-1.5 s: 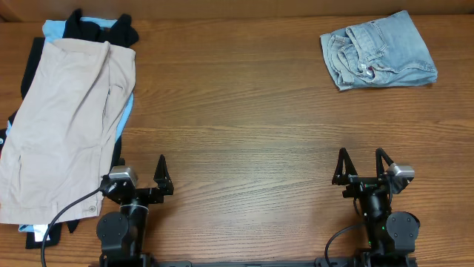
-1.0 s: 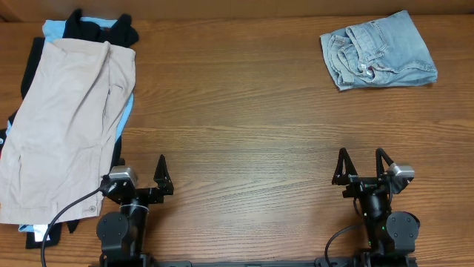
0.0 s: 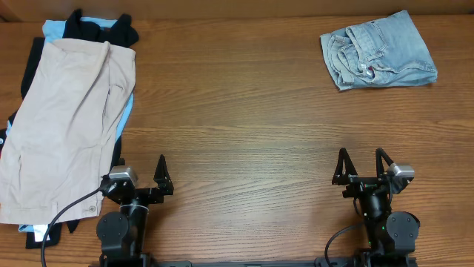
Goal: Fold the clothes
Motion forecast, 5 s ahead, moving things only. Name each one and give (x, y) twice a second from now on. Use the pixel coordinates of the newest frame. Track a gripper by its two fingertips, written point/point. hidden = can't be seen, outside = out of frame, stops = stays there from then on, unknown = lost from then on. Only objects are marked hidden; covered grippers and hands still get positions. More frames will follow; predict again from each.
beige shorts: (68, 132) (68, 132) (68, 132) (68, 132) (68, 132) (68, 132) (68, 132) (68, 132) (68, 132) (69, 130) (91, 121)
robot's left gripper: (125, 160)/(161, 156) (125, 160)/(161, 156) (125, 160)/(161, 156) (125, 160)/(161, 156) (125, 160)/(161, 156) (112, 153)/(153, 149) (96, 117)/(143, 111) (40, 79)/(78, 61) (58, 98)/(87, 89) (86, 106)/(86, 106) (126, 73)/(126, 73)
robot's right gripper: (343, 149)/(378, 150) (343, 149)/(378, 150) (342, 149)/(377, 150) (342, 149)/(377, 150) (342, 149)/(377, 150) (340, 150)/(379, 140) (343, 105)/(382, 101) (330, 67)/(364, 70) (322, 75)/(351, 81) (324, 75)/(348, 80) (325, 72)/(349, 77)

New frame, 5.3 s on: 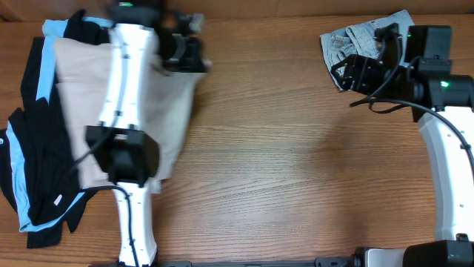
beige shorts: (123, 111) (169, 107) (215, 103) (224, 102) (224, 102) (224, 102) (223, 104) (235, 120) (239, 131) (239, 136) (239, 136)
robot's left gripper: (212, 69)/(213, 69) (281, 78)/(312, 88) (149, 39)/(182, 30) (95, 52)/(128, 38) (85, 56)/(121, 43) (85, 56)/(120, 43) (86, 63)/(122, 50) (142, 73)/(176, 69) (168, 90)/(198, 89) (191, 93)/(215, 93) (207, 88)/(217, 88)
robot's right gripper: (334, 71)/(358, 77) (392, 65)/(413, 80) (303, 67)/(327, 70) (190, 127)/(218, 121) (163, 158)/(188, 139) (175, 149)/(184, 141) (242, 116)/(243, 116) (292, 179)/(293, 179) (275, 179)/(309, 188) (284, 120)/(311, 127) (281, 119)/(296, 122)

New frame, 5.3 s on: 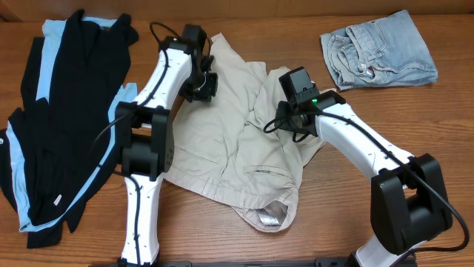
beige shorts: (239, 136) (241, 139) (255, 144) (258, 145) (258, 145) (258, 144) (259, 144) (252, 135) (237, 117) stops
robot's left gripper: (208, 99)/(210, 99) (208, 99)/(208, 99) (208, 99)/(208, 99) (195, 102)/(213, 103) (202, 99)/(226, 101) (196, 159)/(217, 159) (175, 158)/(206, 156) (164, 127)/(194, 124) (144, 75)/(176, 81) (177, 52)/(214, 55) (174, 127)/(216, 130)
robot's right gripper: (287, 121)/(290, 121) (325, 136)/(325, 136) (375, 169)/(376, 170) (364, 129)/(395, 152) (350, 108)/(382, 126) (349, 103)/(381, 121) (349, 101)/(381, 118) (342, 91)/(374, 106) (317, 91)/(351, 100) (318, 100)/(351, 110) (346, 106)/(381, 122)

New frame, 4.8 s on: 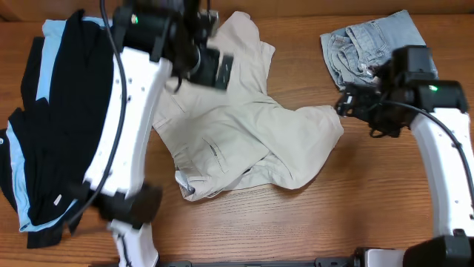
beige shorts: (234, 116) (234, 116) (234, 116) (226, 122) (219, 123) (218, 119) (216, 117) (215, 116) (214, 115) (216, 114) (218, 114)
robot's left gripper: (185, 78)/(226, 84) (182, 177)/(220, 176) (188, 191)/(219, 186) (175, 181)/(176, 181) (158, 169)/(158, 169) (139, 147)/(139, 147) (134, 144)/(134, 144) (133, 140)/(134, 140) (134, 140)/(134, 139) (134, 135)/(134, 135) (141, 120)/(141, 120)
robot's right gripper: (337, 107)/(372, 122) (347, 103)/(382, 118) (348, 101)/(382, 115) (343, 115)/(369, 127) (306, 147)/(325, 156) (320, 159)/(320, 159) (328, 127)/(350, 139) (303, 169)/(325, 177) (298, 180)/(303, 182) (300, 127)/(300, 127) (299, 101)/(299, 101)

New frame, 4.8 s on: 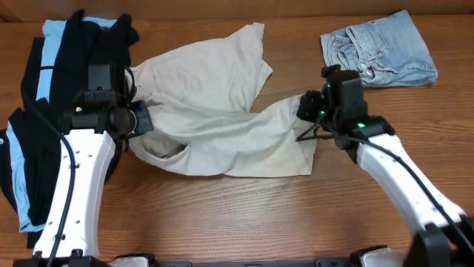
beige shorts: (218, 113) (218, 114) (218, 115) (218, 116) (217, 116) (217, 116) (221, 122) (226, 134) stops
robot's left gripper: (137, 123)/(137, 123) (148, 127)/(148, 127) (148, 128)/(148, 128) (148, 128)/(148, 128) (148, 128)/(148, 128) (144, 125)/(144, 125) (149, 155)/(149, 155) (167, 192)/(167, 192) (139, 165)/(176, 162) (128, 102)/(173, 96) (130, 103)/(174, 97)
robot's right gripper: (303, 99)/(303, 99) (292, 109)/(311, 115) (288, 116)/(307, 120) (282, 121)/(301, 124) (293, 123)/(295, 123) (320, 138)/(320, 138) (326, 181)/(326, 182) (316, 201)/(322, 204) (309, 94)/(326, 96) (276, 55)/(293, 59) (267, 67)/(282, 69)

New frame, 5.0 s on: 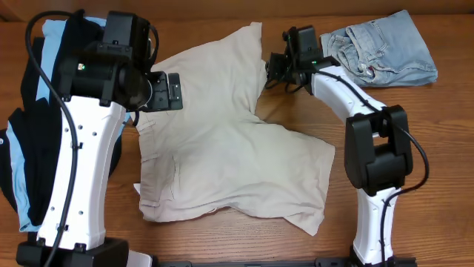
beige shorts: (226, 137) (226, 137) (234, 133) (239, 132) (241, 132) (241, 132) (241, 132) (241, 132) (239, 128) (237, 122) (236, 118)
robot's left gripper: (130, 103)/(174, 97) (131, 105)/(174, 101) (131, 103)/(173, 98) (125, 100)/(169, 95) (117, 116)/(166, 109) (146, 197)/(182, 177) (164, 223)/(182, 202) (170, 216)/(181, 202) (172, 203)/(172, 203) (160, 169)/(160, 169) (159, 161)/(159, 161)
robot's right gripper: (267, 67)/(282, 69) (269, 71)/(270, 72) (315, 88)/(315, 88) (331, 97)/(342, 102) (357, 97)/(397, 115) (335, 145)/(373, 164) (324, 163)/(357, 181) (309, 175)/(344, 191) (301, 194)/(336, 210) (284, 207)/(312, 215) (288, 223)/(305, 227)

